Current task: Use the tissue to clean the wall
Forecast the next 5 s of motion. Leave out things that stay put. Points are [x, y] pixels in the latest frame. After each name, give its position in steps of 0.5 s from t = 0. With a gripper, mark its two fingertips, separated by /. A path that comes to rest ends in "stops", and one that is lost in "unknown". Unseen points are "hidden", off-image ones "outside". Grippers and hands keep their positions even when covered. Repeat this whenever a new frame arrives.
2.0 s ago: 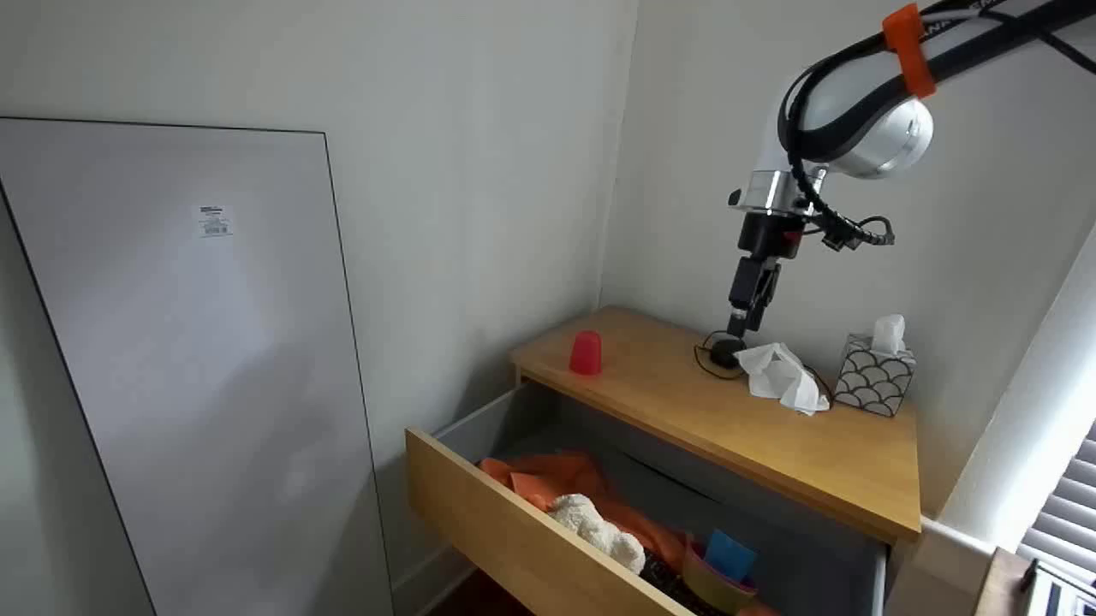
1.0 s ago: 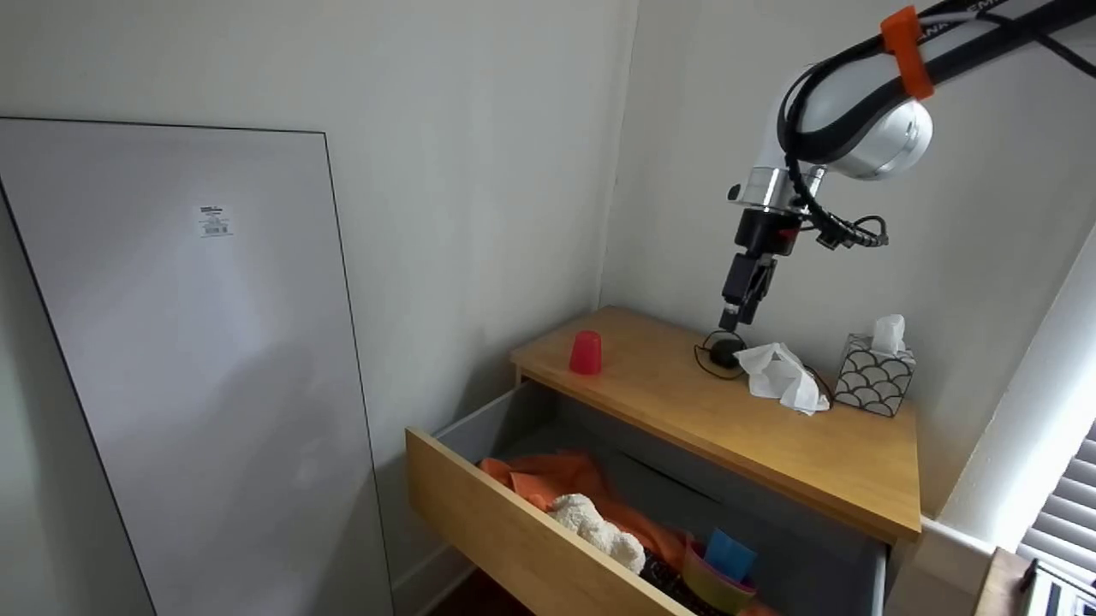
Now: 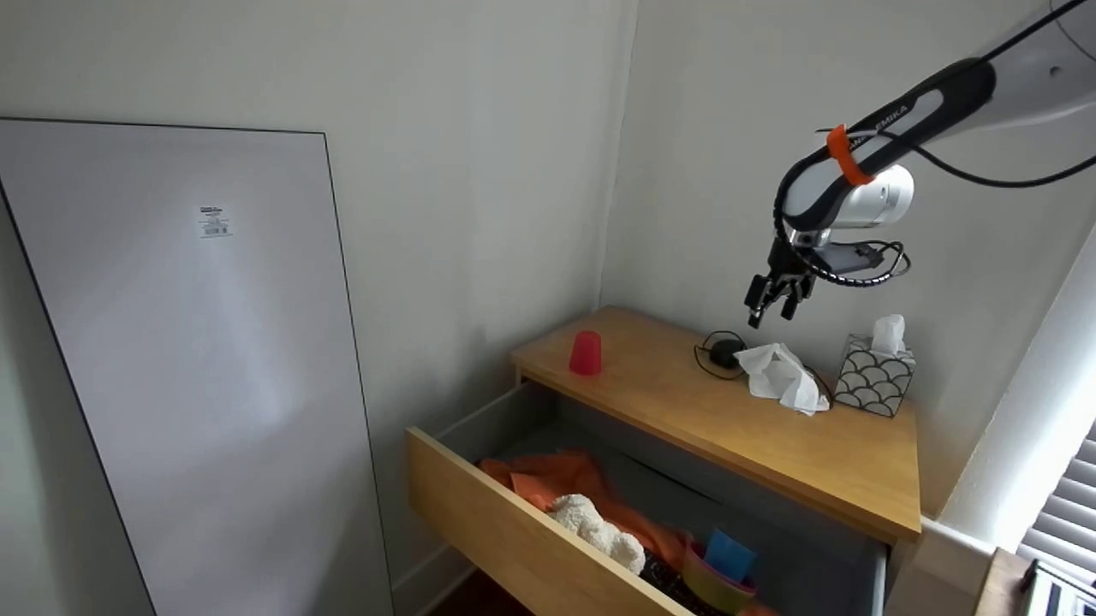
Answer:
white crumpled tissue: [781, 376] [781, 376] [781, 376] [780, 377] [780, 378] [778, 373] [778, 344] [775, 304] [760, 292] [745, 284] [757, 267]
gripper: [785, 317]/[755, 326] [800, 333]/[770, 344] [815, 344]/[787, 359] [817, 355]/[789, 370] [800, 370]/[782, 378] [785, 368]/[783, 369] [788, 332]/[788, 332] [780, 288]/[779, 288] [768, 281]/[768, 280] [753, 270]/[752, 270] [746, 254]/[745, 254]

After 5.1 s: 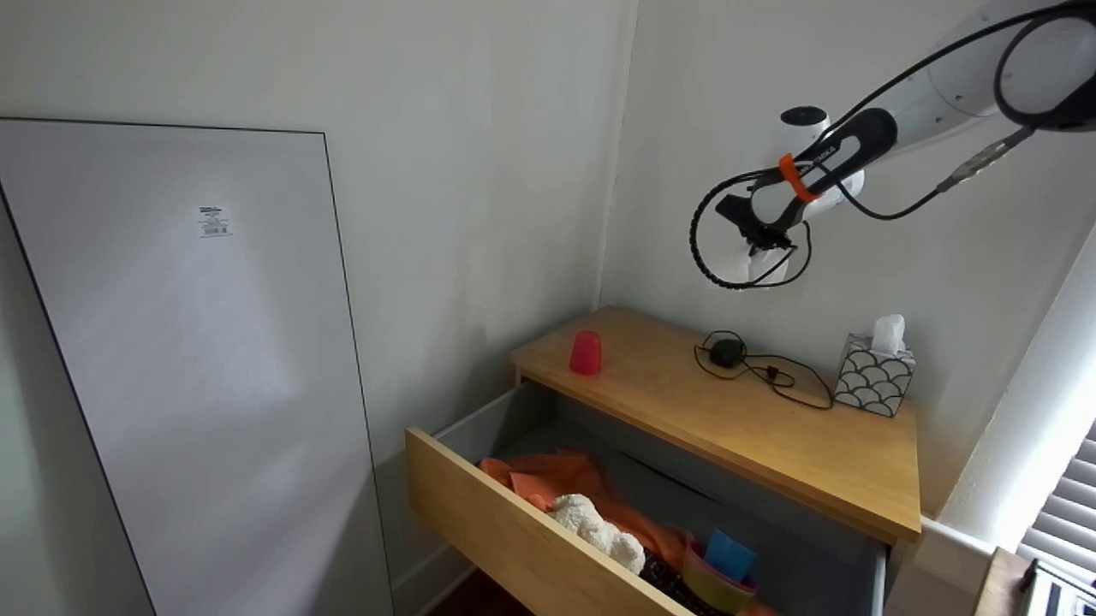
white crumpled tissue: [762, 262] [763, 262] [764, 260] [765, 252] [761, 245] [745, 242] [722, 248] [733, 253] [743, 254] [748, 257] [756, 259]
gripper: [751, 252]/[751, 252] [764, 247]/[763, 247] [767, 243]/[767, 243] [770, 232]/[769, 232] [770, 230]/[770, 230] [738, 220]/[738, 220] [712, 227]/[712, 227] [725, 226]/[725, 225] [732, 229]/[731, 229] [754, 242]/[754, 242] [774, 248]/[773, 248]

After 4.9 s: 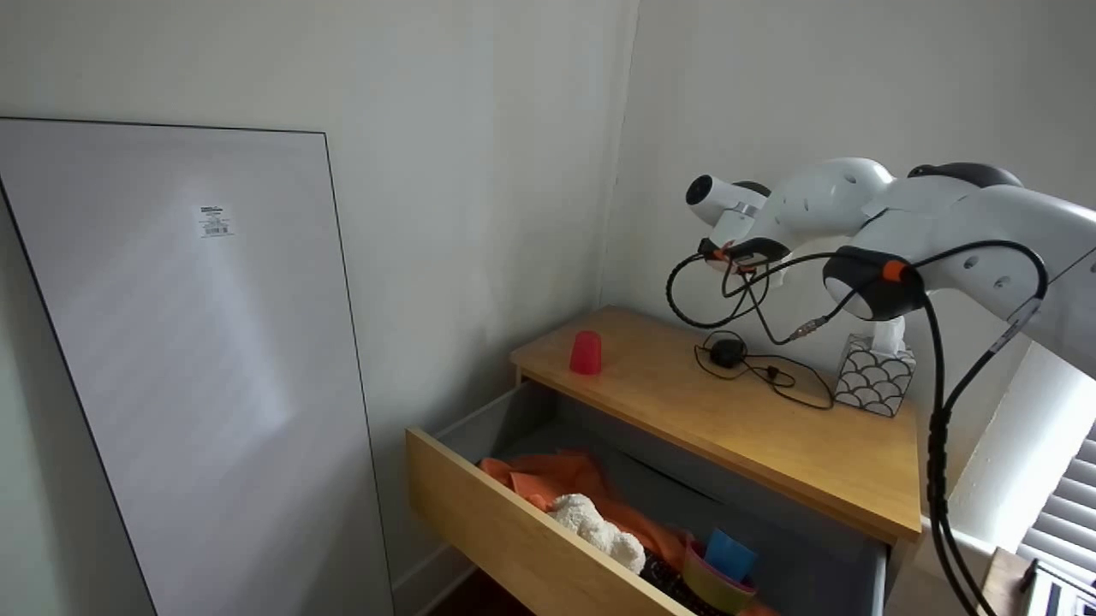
white crumpled tissue: [755, 260] [759, 257] [762, 253] [749, 238] [731, 223] [737, 229] [753, 234] [766, 240] [778, 246] [771, 248] [742, 255]
gripper: [771, 248]/[771, 248] [774, 246]/[774, 246] [771, 239]/[771, 239] [756, 225]/[756, 225] [724, 196]/[723, 195] [729, 206]/[729, 206] [750, 218]/[749, 218] [769, 228]/[768, 228] [783, 236]/[783, 235] [776, 236]/[776, 236] [732, 234]/[732, 234]

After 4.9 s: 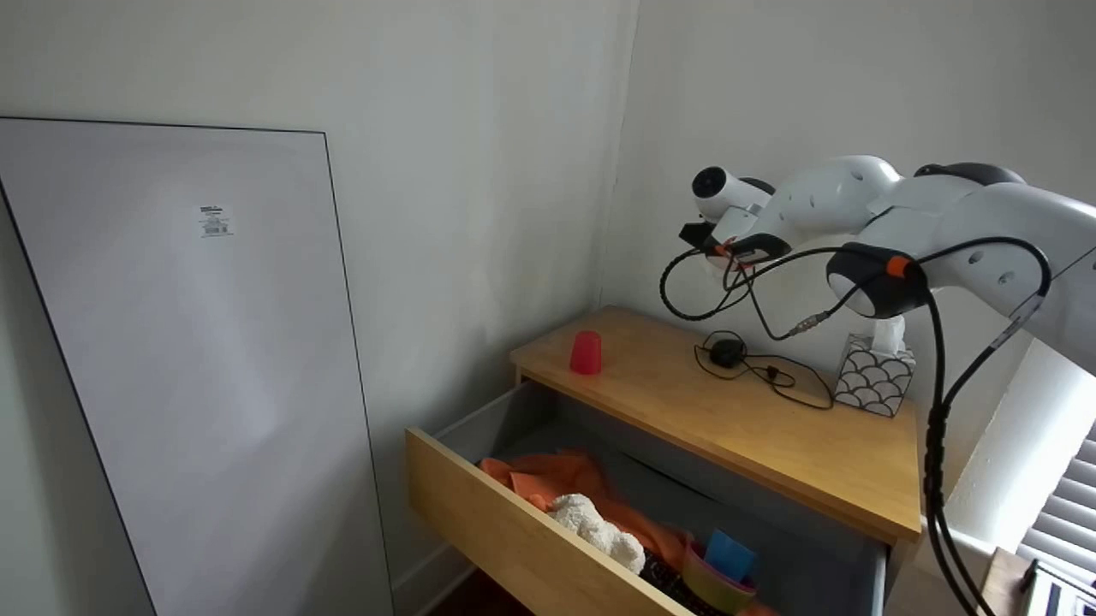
white crumpled tissue: [743, 255] [736, 258] [738, 258] [749, 261] [783, 267] [787, 275] [751, 284] [717, 294] [713, 315] [709, 336] [703, 354]
gripper: [736, 235]/[736, 234] [723, 239]/[722, 239] [731, 244]/[731, 243] [746, 250]/[746, 250] [774, 258]/[774, 258] [791, 265]/[791, 265] [753, 263]/[752, 263] [707, 277]/[707, 277] [690, 312]/[690, 312] [698, 334]/[697, 334] [704, 340]/[701, 340]

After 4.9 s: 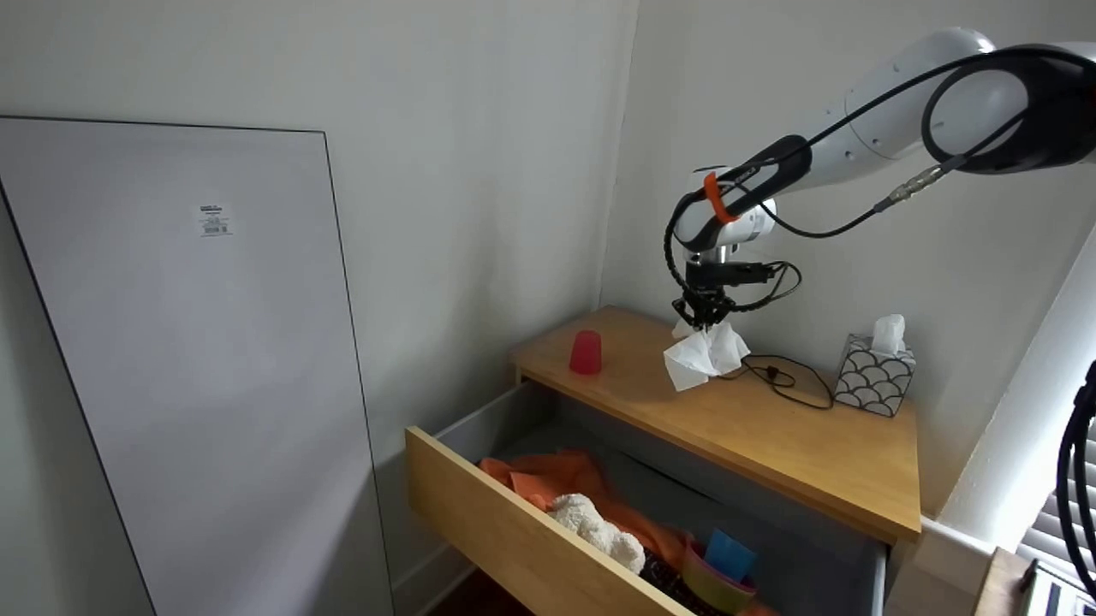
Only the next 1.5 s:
white crumpled tissue: [706, 354] [689, 360] [690, 375] [690, 375]
gripper: [703, 340]/[702, 340] [713, 328]/[690, 330] [727, 307]/[689, 309] [749, 294]/[715, 300]

